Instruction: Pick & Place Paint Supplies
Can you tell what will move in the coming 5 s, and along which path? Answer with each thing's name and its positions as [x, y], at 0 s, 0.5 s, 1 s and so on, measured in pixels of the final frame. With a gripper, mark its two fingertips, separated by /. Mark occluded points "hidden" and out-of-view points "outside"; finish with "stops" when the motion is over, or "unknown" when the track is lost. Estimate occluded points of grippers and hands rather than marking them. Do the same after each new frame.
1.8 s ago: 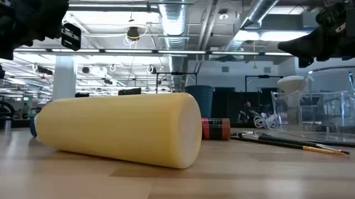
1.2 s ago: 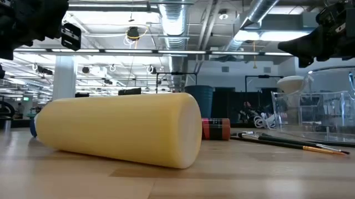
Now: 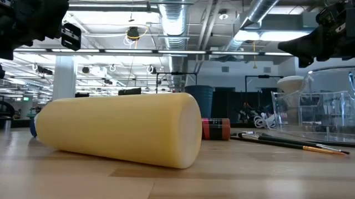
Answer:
robot's left gripper: [65, 6]/[65, 5] outside outside outside [88, 4]/[88, 4] [91, 4]/[91, 4] [91, 15]/[91, 15] outside [144, 13]/[144, 12] [140, 7]/[140, 7] [138, 36]/[138, 36]
robot's right gripper: [278, 47]/[278, 47] [278, 47]/[278, 47] [278, 37]/[278, 37] outside outside outside outside outside outside outside outside

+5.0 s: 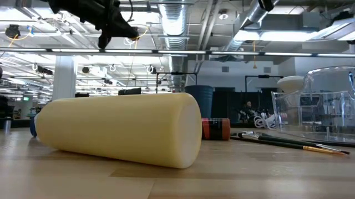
robot's left gripper: [138, 36]/[138, 36] [133, 24]/[133, 24] [129, 68]/[129, 66] [130, 95]/[130, 92] [130, 112]/[130, 113] [129, 123]/[130, 125] [126, 133]/[128, 134] [150, 39]/[152, 30] outside outside outside
robot's right gripper: outside outside outside outside [224, 2]/[224, 2] outside outside outside outside outside outside

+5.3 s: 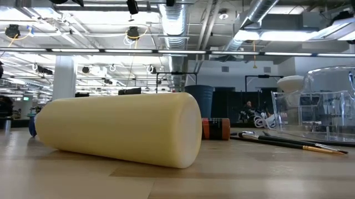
gray paint bottle with white cap: hidden hidden hidden hidden hidden [337, 45] [342, 76] [340, 93] [334, 104] [331, 113] [326, 121]
robot's right gripper: outside outside outside outside [280, 11]/[291, 15] [317, 61]/[333, 63] [326, 92]/[343, 92] [317, 105]/[333, 105] [303, 112]/[322, 111] [298, 108]/[322, 109] [326, 97]/[330, 97]

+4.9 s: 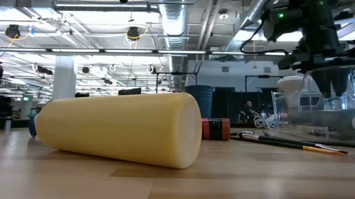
gray paint bottle with white cap: [327, 121] [321, 121] [315, 121] [312, 121] [319, 122] [325, 123] [326, 123] [319, 122] [322, 122] stops
robot's left gripper: outside outside outside outside outside outside outside outside [145, 19]/[145, 3] [154, 47]/[158, 33] [167, 88]/[175, 80]
robot's right gripper: [328, 97]/[338, 96] [336, 102]/[336, 102] [337, 117]/[337, 117] [314, 114]/[314, 114] [315, 82]/[315, 82] outside outside [326, 93]/[326, 93] [249, 10]/[249, 10] outside outside/[276, 4]

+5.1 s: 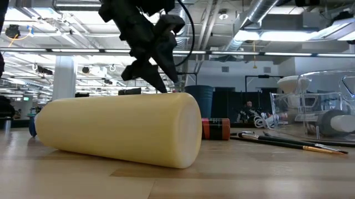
red paint bottle with white cap: hidden hidden [177, 123] [176, 124] [177, 85] hidden hidden hidden hidden hidden hidden
robot's left gripper: [168, 92]/[176, 85] [164, 117]/[173, 113] [160, 126]/[176, 119] [161, 133]/[174, 128] [175, 93]/[183, 86] outside outside outside outside outside outside
robot's right gripper: outside/[278, 6] outside/[280, 8] outside/[280, 8] outside/[280, 9] outside/[277, 7] outside outside outside outside outside outside

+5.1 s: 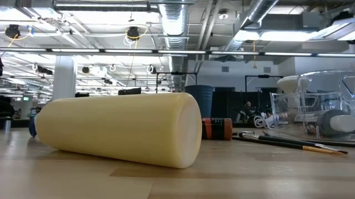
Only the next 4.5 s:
red paint bottle with white cap: hidden hidden [313, 2] [336, 30] [347, 68] [348, 84] [348, 90] [348, 95] [346, 100] [346, 104]
robot's right gripper: outside outside [292, 11]/[304, 17] [319, 50]/[335, 51] [326, 82]/[343, 82] [333, 94]/[352, 93] [330, 94]/outside [331, 95]/outside [331, 111]/[352, 106] [337, 119]/outside

